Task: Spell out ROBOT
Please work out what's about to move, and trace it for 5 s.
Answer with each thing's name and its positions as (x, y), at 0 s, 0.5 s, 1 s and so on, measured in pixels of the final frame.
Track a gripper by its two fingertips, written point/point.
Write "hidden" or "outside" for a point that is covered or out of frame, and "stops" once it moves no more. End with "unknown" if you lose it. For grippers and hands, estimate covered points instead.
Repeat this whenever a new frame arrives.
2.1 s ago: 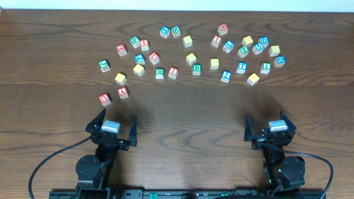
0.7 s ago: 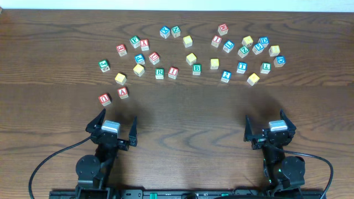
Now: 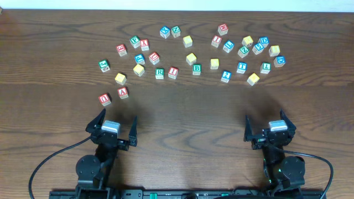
robot's left gripper: (106, 110)/(135, 117) (106, 110)/(135, 117) (107, 110)/(135, 117) (103, 100)/(133, 105) (110, 67)/(138, 70) (112, 71)/(140, 72) (114, 72)/(140, 72) (128, 68)/(153, 72) (125, 65)/(151, 69) (137, 67)/(162, 70) (140, 71)/(164, 73)

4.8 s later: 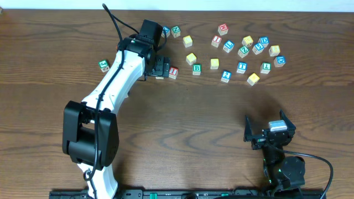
robot's left gripper: (138, 67)/(163, 70) (145, 75)/(164, 76) (152, 71)/(172, 74) (150, 70)/(170, 72) (150, 72)/(167, 74) (151, 75)/(167, 76) (152, 75)/(166, 76) (154, 75)/(164, 76) (155, 75)/(163, 76) (156, 75)/(163, 76) (156, 72)/(162, 73)

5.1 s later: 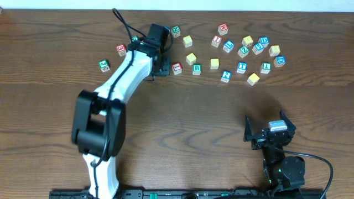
robot's left gripper: (155, 68)/(161, 69) (156, 70)/(163, 71) (148, 104)/(155, 103) (152, 115)/(159, 115) (153, 120)/(160, 119) (153, 120)/(160, 119) (154, 117)/(161, 116) (155, 116)/(162, 116) (151, 110)/(157, 109) stops

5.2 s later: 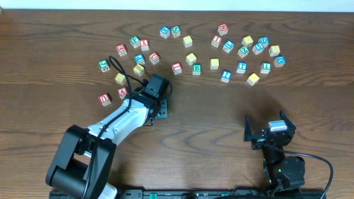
robot's left gripper: (153, 110)/(160, 110) (150, 111)/(163, 111) (150, 112)/(163, 111) (150, 112)/(164, 112) (153, 104)/(167, 103) (147, 83)/(164, 84) (136, 73)/(156, 72) (121, 61)/(140, 55) (118, 67)/(134, 56) (110, 79)/(123, 66) (114, 80)/(126, 68)

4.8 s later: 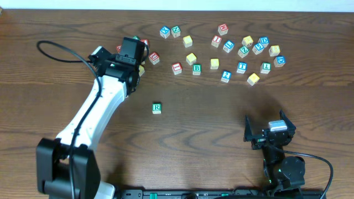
robot's left gripper: (109, 81)/(122, 68) (116, 79)/(128, 66) (111, 79)/(122, 67) (113, 77)/(123, 65) (116, 79)/(127, 68) (116, 80)/(126, 69) (117, 80)/(127, 70) (117, 82)/(126, 72) (117, 83)/(126, 73) stops

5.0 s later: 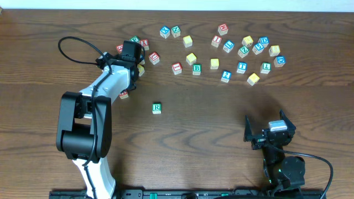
robot's left gripper: (114, 83)/(123, 74) (113, 84)/(120, 74) (114, 84)/(121, 75) (115, 83)/(121, 76) (116, 82)/(120, 76) (116, 82)/(120, 77) (116, 79)/(120, 74) (115, 67)/(121, 62) (120, 74)/(127, 71) (155, 88)/(163, 88) (166, 99)/(173, 100)

